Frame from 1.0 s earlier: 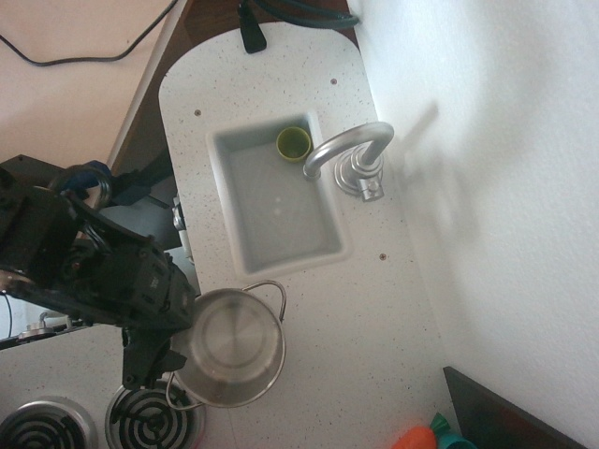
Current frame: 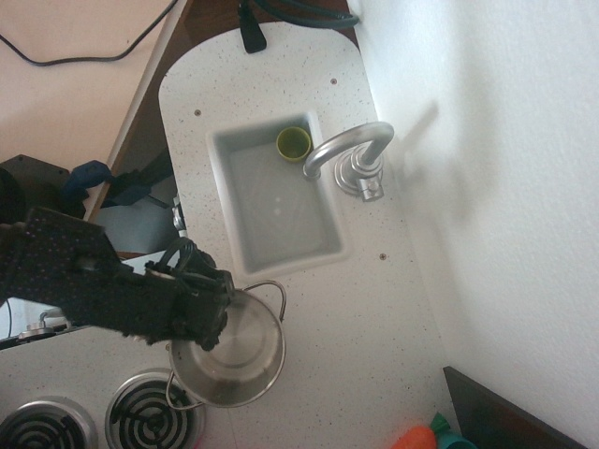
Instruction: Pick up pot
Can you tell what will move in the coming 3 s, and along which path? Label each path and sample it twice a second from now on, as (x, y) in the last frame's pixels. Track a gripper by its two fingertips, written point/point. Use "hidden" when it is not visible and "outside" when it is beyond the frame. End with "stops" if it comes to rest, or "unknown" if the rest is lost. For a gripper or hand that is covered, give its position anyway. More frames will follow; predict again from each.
steel pot: (227, 347) (225, 346) (218, 346) (205, 351) (203, 352) (192, 350) (178, 365)
black robot gripper: (215, 342)/(217, 299) (207, 310)/(191, 291) (209, 308)/(198, 294) (207, 305)/(204, 298) (205, 308)/(203, 299) (212, 282)/(215, 272) (209, 288)/(214, 274)

